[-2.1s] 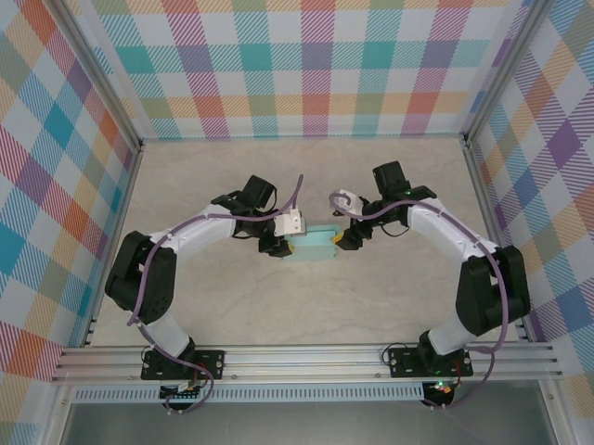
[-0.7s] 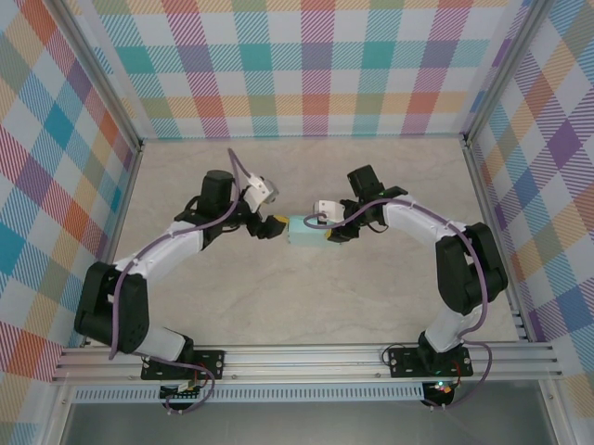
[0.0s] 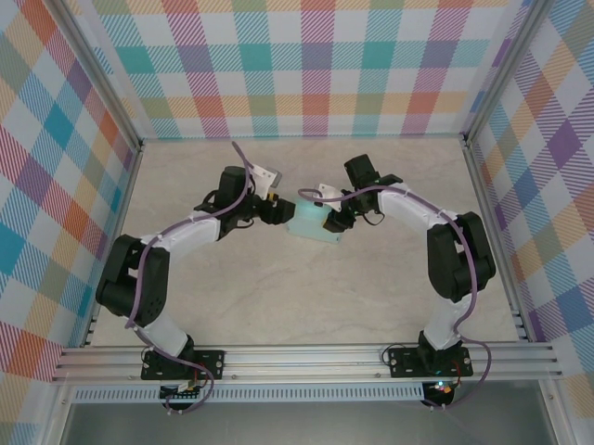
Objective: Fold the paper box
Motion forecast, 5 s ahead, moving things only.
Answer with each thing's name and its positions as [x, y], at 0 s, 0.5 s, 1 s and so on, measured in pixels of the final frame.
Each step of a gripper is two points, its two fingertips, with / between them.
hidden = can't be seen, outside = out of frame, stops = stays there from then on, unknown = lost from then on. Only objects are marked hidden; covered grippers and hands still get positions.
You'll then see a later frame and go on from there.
robot's left gripper: [279, 198]/[295, 207] [291, 197]/[299, 203] [294, 197]/[300, 200] [295, 195]/[299, 196] [295, 193]/[300, 194] [294, 195]/[297, 196] [295, 195]/[297, 196] [294, 194]/[301, 196] [293, 198]/[294, 198] stops

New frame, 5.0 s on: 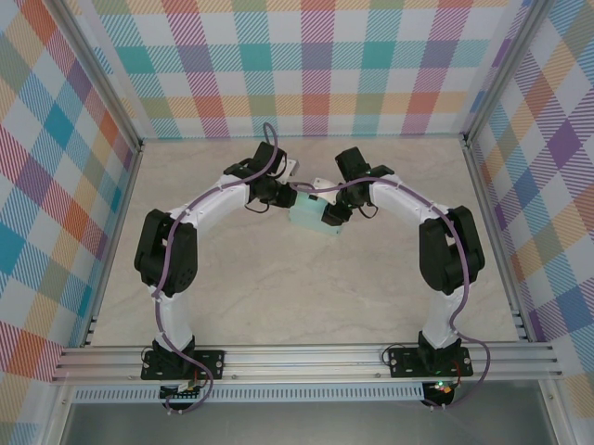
light teal paper box: [316, 213] [314, 214] [312, 214] [310, 222] [308, 232] [308, 234] [309, 236] [314, 239] [319, 240] stops
robot's left gripper: [293, 199]/[294, 200] [291, 198]/[297, 200] [283, 191]/[296, 194] [276, 203]/[287, 221] [288, 218]/[291, 238] [293, 226]/[294, 244] [293, 227]/[293, 242] [298, 232]/[298, 245] stops
robot's right gripper: [324, 219]/[327, 208] [324, 218]/[327, 208] [322, 219]/[325, 208] [321, 229]/[320, 217] [321, 234]/[319, 223] [321, 237]/[319, 225] [321, 237]/[319, 225] [327, 235]/[328, 219] [370, 196]/[388, 194] [356, 224]/[362, 231] [343, 235]/[351, 235]

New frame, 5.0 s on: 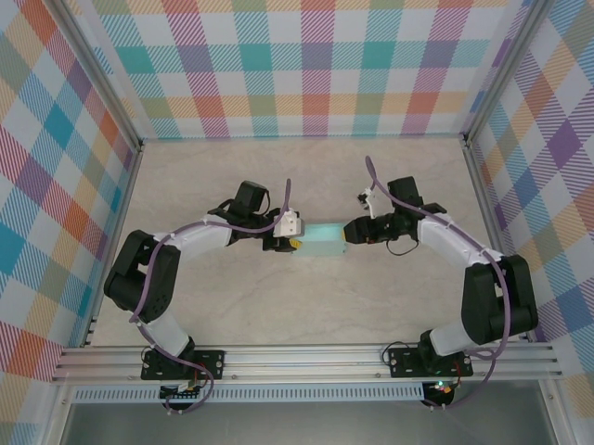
robot's right gripper: [343, 236]/[351, 235] [348, 232]/[356, 230] [347, 229]/[353, 227] [350, 228]/[353, 228] [348, 224]/[350, 224] [347, 225]/[351, 225] [349, 224]/[350, 224] [349, 223]/[349, 223] [348, 221]/[349, 221] [347, 225]/[350, 224] [345, 230]/[358, 227]

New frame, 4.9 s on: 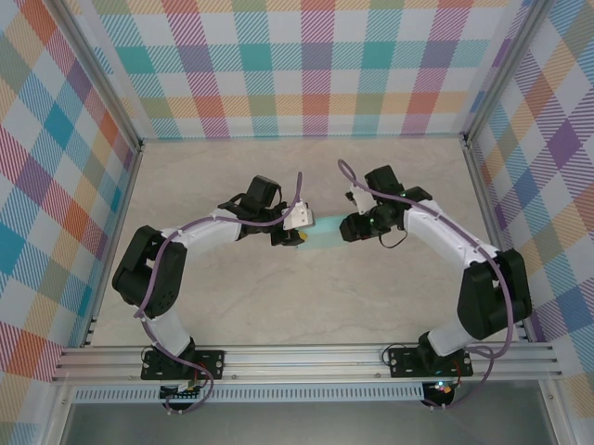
light teal paper box: [324, 232] [327, 230] [329, 229] [331, 227] [333, 225] [334, 223] [335, 222] [337, 223] [338, 227] [339, 232] [338, 234]
robot's left gripper: [304, 225]/[306, 237] [306, 224]/[307, 236] [308, 222]/[311, 234] [312, 220]/[315, 232] [312, 218]/[316, 230] [312, 216]/[316, 228] [313, 215]/[317, 227] [315, 215]/[318, 227] [320, 219]/[320, 232] [320, 222]/[318, 235] [320, 224]/[318, 237]
robot's right gripper: [344, 234]/[356, 231] [349, 210]/[365, 227] [341, 211]/[346, 231] [347, 215]/[350, 233] [362, 203]/[367, 222] [360, 217]/[368, 237] [355, 203]/[361, 217] [357, 210]/[361, 219] [373, 190]/[383, 195] [358, 224]/[358, 224] [360, 238]/[360, 238]

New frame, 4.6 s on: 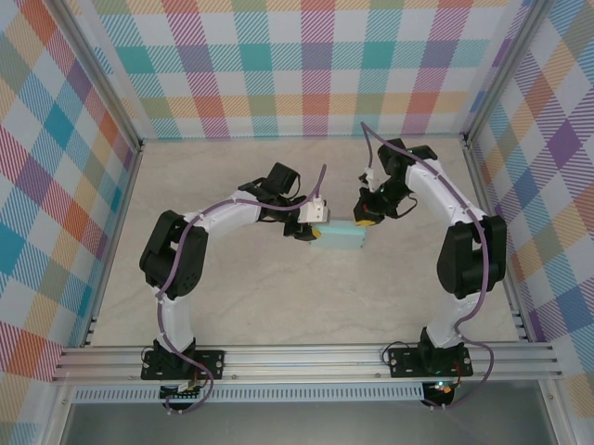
robot's left gripper: [320, 222]/[318, 235] [320, 224]/[319, 237] [321, 223]/[319, 236] [321, 224]/[319, 237] [322, 225]/[320, 238] [322, 228]/[319, 241] [322, 227]/[318, 242] [295, 201]/[302, 226] [299, 211]/[318, 207] [299, 228]/[319, 224] [295, 225]/[314, 221]
robot's right gripper: [356, 223]/[356, 223] [359, 237]/[359, 237] [367, 216]/[368, 216] [362, 231]/[363, 231] [360, 219]/[377, 226] [354, 244]/[361, 221] [351, 245]/[352, 233] [350, 240]/[351, 229] stops

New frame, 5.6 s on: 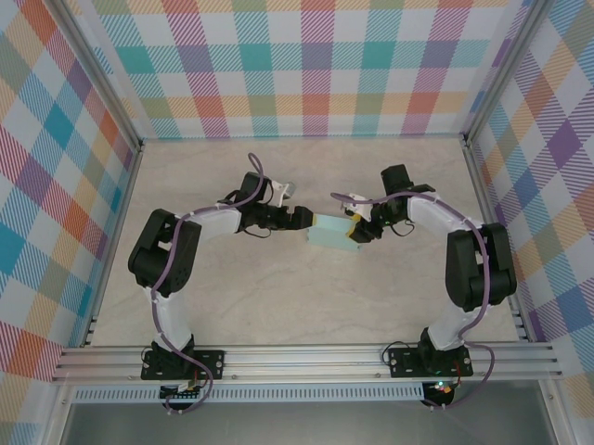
light teal paper box: [334, 232] [334, 231] [334, 231] [333, 233] [332, 235] [339, 240] stops
robot's left gripper: [295, 224]/[313, 222] [291, 222]/[308, 220] [277, 224]/[296, 222] [306, 196]/[312, 219] [316, 222]/[318, 241] [322, 229]/[322, 241] stops
robot's right gripper: [349, 235]/[350, 224] [349, 235]/[350, 225] [349, 235]/[350, 224] [347, 237]/[348, 226] [347, 238]/[347, 227] [346, 240]/[352, 226] [360, 227]/[371, 215] [348, 219]/[350, 219] [350, 230]/[350, 231] [349, 229]/[350, 230] [355, 227]/[355, 228]

